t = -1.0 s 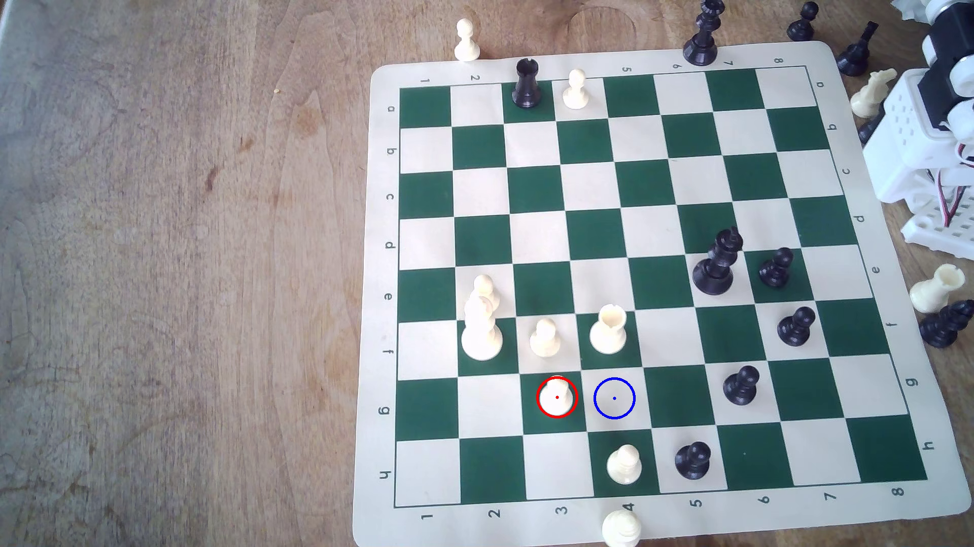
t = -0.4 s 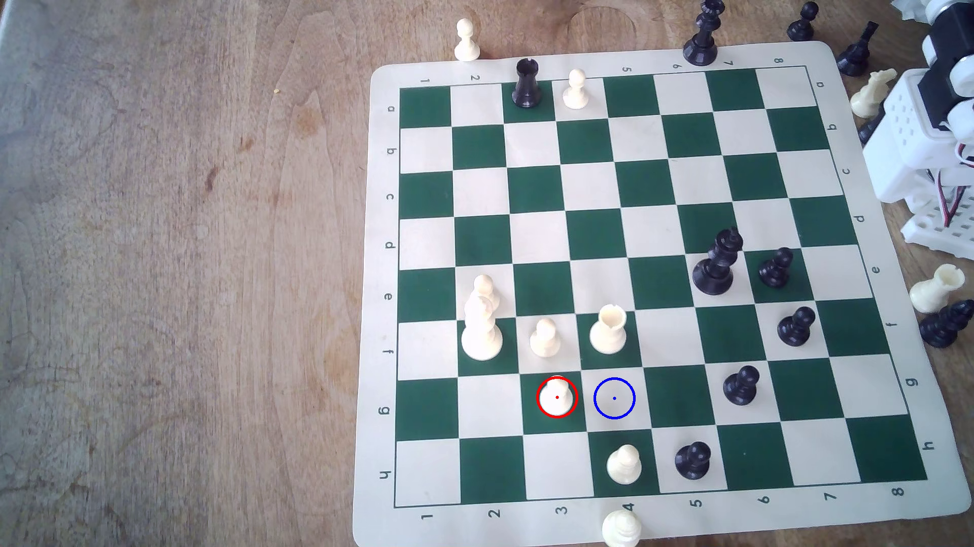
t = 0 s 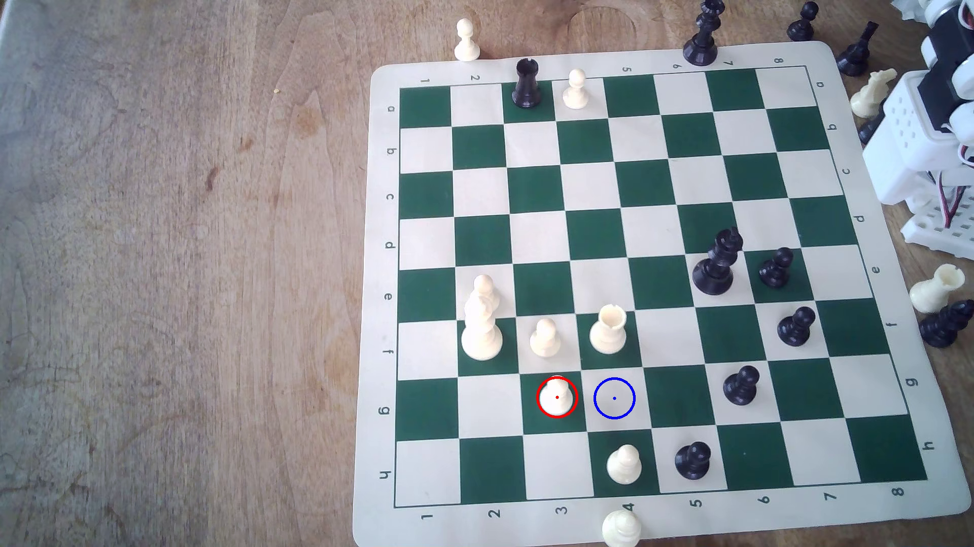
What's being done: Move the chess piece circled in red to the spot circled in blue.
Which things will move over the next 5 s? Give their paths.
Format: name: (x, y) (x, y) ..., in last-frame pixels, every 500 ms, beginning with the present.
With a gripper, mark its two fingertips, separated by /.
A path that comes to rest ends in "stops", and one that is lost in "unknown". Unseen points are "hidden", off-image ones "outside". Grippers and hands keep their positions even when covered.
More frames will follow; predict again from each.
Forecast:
gripper: outside (771, 135)/(771, 134) (660, 266)/(653, 257) (607, 345)/(587, 315) (579, 365)/(557, 328) (566, 385)/(547, 354) (550, 382)/(535, 353) (549, 386)/(535, 358) (551, 391)/(538, 365) (556, 397)/(543, 372) (560, 400)/(555, 391)

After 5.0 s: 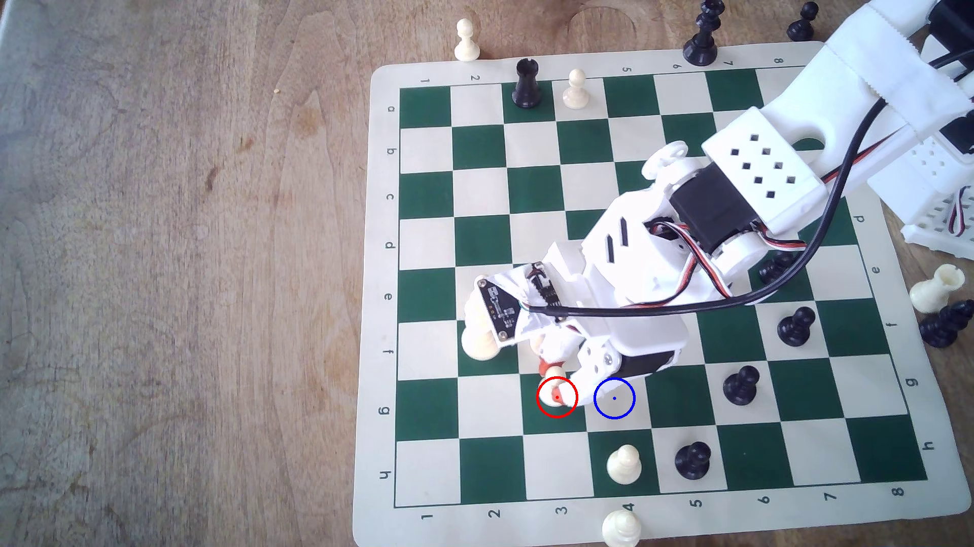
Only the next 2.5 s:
white pawn: (554, 387) (580, 372) (605, 356) (620, 355) (617, 377) (615, 398)
gripper: (560, 400)/(555, 391) (550, 394)/(545, 385) (572, 341)/(567, 331) (622, 376)/(617, 367) (626, 402)/(620, 393) (621, 415)/(616, 406)

